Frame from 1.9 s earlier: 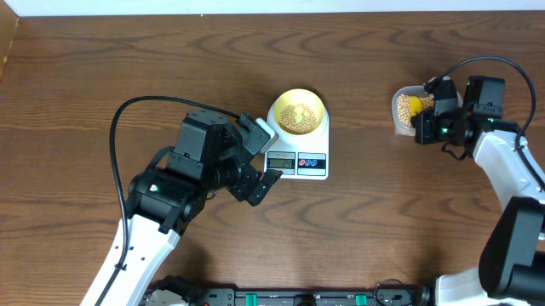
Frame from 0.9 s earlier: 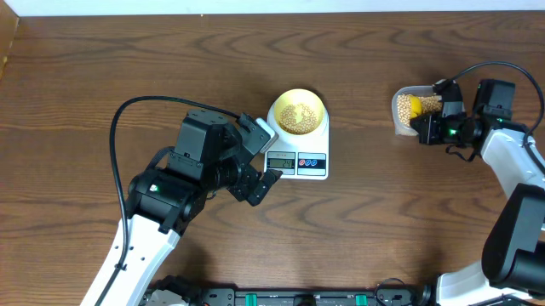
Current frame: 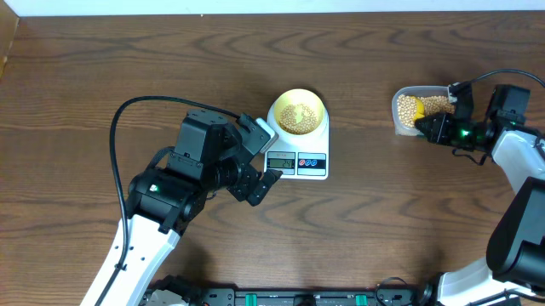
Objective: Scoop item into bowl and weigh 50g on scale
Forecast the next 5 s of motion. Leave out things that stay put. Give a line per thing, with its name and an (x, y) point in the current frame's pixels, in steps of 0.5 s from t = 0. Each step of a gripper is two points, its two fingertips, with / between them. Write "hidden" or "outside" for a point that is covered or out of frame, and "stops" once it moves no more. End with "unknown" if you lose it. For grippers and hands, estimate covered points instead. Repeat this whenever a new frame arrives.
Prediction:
yellow plastic scoop: (419, 111) (418, 110) (418, 110) (422, 109) (427, 107) (427, 105) (424, 104) (406, 104) (380, 107) (366, 108) (352, 109)
robot's right gripper: (417, 123)/(417, 123) (417, 122)/(417, 122) (421, 120)/(421, 120) (434, 119)/(434, 119) (435, 116)/(435, 116) (437, 115)/(437, 115) (435, 113)/(435, 113) (412, 113)/(412, 113) (390, 115)/(390, 115) (380, 114)/(380, 114) (362, 117)/(362, 117)

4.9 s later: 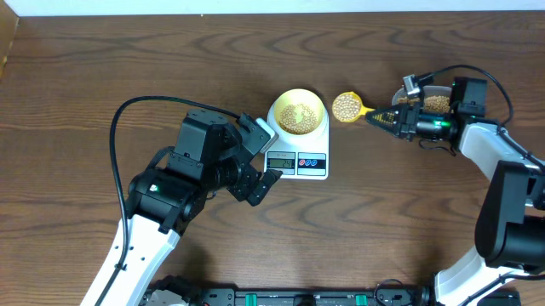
yellow plastic scoop: (355, 109) (341, 110) (327, 108) (316, 107) (315, 106) (314, 106) (305, 110) (306, 108) stops
robot's right gripper: (366, 116)/(366, 116) (351, 116)/(351, 116) (339, 115)/(339, 115) (326, 114)/(326, 114) (326, 113)/(326, 113) (326, 112)/(326, 112) (316, 115)/(316, 115) stops

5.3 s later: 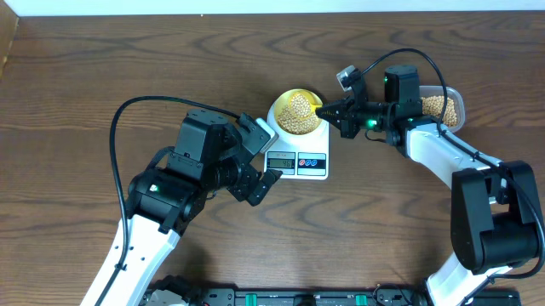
yellow plastic scoop: (307, 105) (307, 105) (307, 104) (306, 103) (306, 102) (306, 103) (308, 104) (310, 104) (309, 106) (314, 102) (332, 88)
robot's right gripper: (317, 111)/(317, 111) (318, 111)/(318, 111) (318, 110)/(318, 110) (316, 110)/(316, 110) (316, 109)/(316, 109) (317, 108)/(317, 108) (321, 107)/(321, 107) (321, 108)/(321, 108) (321, 110)/(321, 110) (317, 114)/(317, 114) (342, 94)/(342, 94)

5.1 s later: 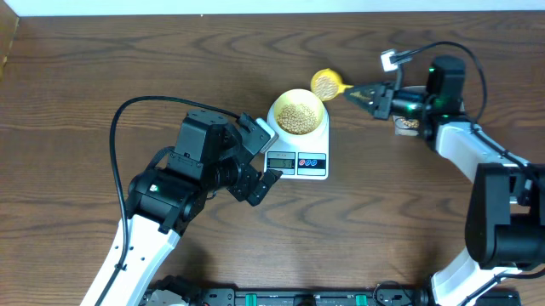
yellow plastic scoop: (334, 86) (384, 67) (419, 64) (434, 76) (434, 95) (434, 105) (435, 106) (437, 102) (443, 93) (433, 83) (405, 76)
robot's right gripper: (348, 91)/(348, 91) (399, 74)/(399, 74) (430, 72)/(430, 72) (453, 81)/(453, 81) (442, 103)/(442, 103) (442, 114)/(442, 114) (443, 114)/(443, 114) (447, 107)/(447, 107) (455, 96)/(455, 96) (453, 98)/(453, 98) (428, 90)/(428, 90)

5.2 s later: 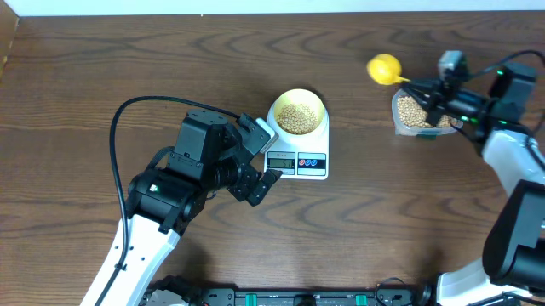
yellow plastic scoop: (392, 73) (340, 75) (317, 90) (313, 99) (310, 104) (306, 109) (306, 111) stops
robot's right gripper: (398, 82)/(398, 82) (344, 82)/(344, 82) (326, 98)/(326, 98) (322, 106)/(322, 106) (314, 114)/(314, 114) (313, 114)/(313, 114) (311, 118)/(311, 118) (310, 120)/(310, 120) (311, 120)/(311, 120) (307, 123)/(307, 123) (306, 123)/(306, 123)

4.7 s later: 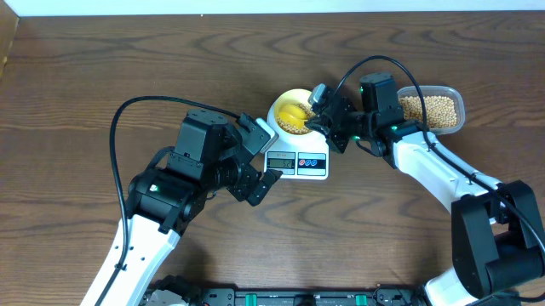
yellow plastic scoop: (299, 117) (305, 113) (308, 107) (307, 110) (300, 117) (297, 113) (302, 105) (301, 103) stops
robot's right gripper: (307, 123)/(307, 123) (309, 120)/(309, 120) (316, 113)/(316, 113) (313, 116)/(313, 116) (306, 125)/(306, 125) (307, 118)/(307, 118) (309, 109)/(309, 109) stops

